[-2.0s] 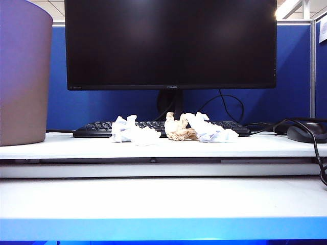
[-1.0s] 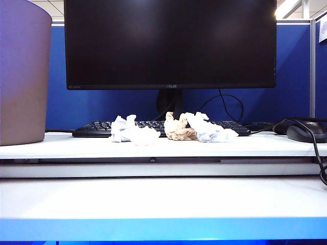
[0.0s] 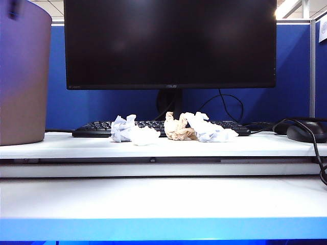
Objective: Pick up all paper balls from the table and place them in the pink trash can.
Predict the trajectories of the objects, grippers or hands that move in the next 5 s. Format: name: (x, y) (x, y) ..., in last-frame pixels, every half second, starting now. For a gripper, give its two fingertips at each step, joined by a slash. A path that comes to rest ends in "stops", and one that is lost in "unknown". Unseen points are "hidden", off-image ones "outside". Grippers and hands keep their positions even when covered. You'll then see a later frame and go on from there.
bluish-white crumpled paper ball: (125, 129) (125, 129) (125, 129) (125, 129) (122, 130) (116, 129) (122, 47) hidden hidden hidden hidden
large bluish-white crumpled paper: (211, 129) (211, 129) (211, 129) (212, 130) (214, 126) (213, 112) (188, 30) (146, 4) hidden hidden hidden
robot's left gripper: outside (107, 74)/(115, 69) (104, 99)/(134, 90) (109, 127)/(139, 123) (115, 137)/(145, 135) (125, 136)/(127, 136) (129, 32)/(131, 31) (22, 5)/(24, 6) outside outside outside
robot's right gripper: outside (185, 98)/(214, 97) (185, 120)/(214, 116) (190, 134)/(218, 128) (209, 138)/(209, 138) (204, 123)/(205, 123) (181, 29)/(182, 29) outside outside outside outside

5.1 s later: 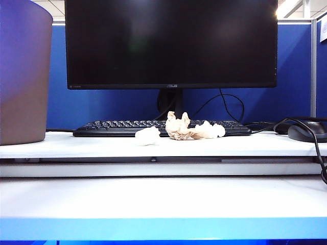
robot's left gripper: outside outside outside outside outside outside outside outside (178, 96)/(179, 95) (172, 112)/(187, 104) (172, 124)/(188, 117)

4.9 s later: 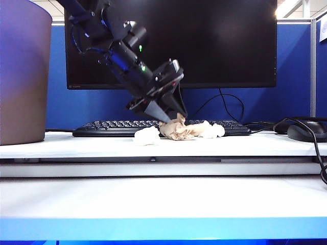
beige crumpled paper ball: (182, 129) (188, 129) (177, 53) hidden hidden hidden hidden hidden hidden hidden hidden
robot's left gripper: (173, 123)/(188, 116) (180, 120)/(181, 120) (171, 23)/(172, 23) outside outside outside (136, 108)/(155, 100) (137, 130)/(156, 128) (140, 136)/(159, 133) (148, 141)/(149, 141) (92, 40)/(93, 40)

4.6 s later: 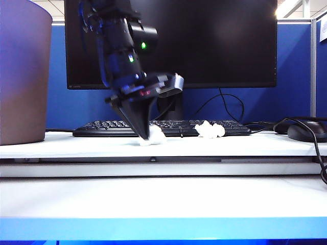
robot's left gripper: (146, 138)/(147, 138) (80, 19)/(81, 19) outside outside (154, 24)/(174, 2) (190, 108)/(212, 99) (201, 124)/(223, 120) (208, 122)/(209, 122) outside outside outside

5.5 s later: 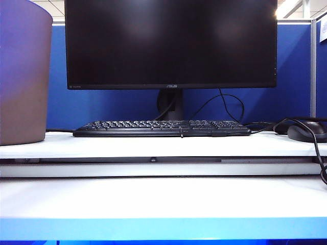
robot's right gripper: outside outside outside (293, 7)/(293, 7) (307, 79)/(307, 79) (309, 85)/(310, 85) (309, 85)/(310, 85) (309, 85)/(310, 85) (310, 85)/(310, 85) (313, 82)/(313, 82) outside

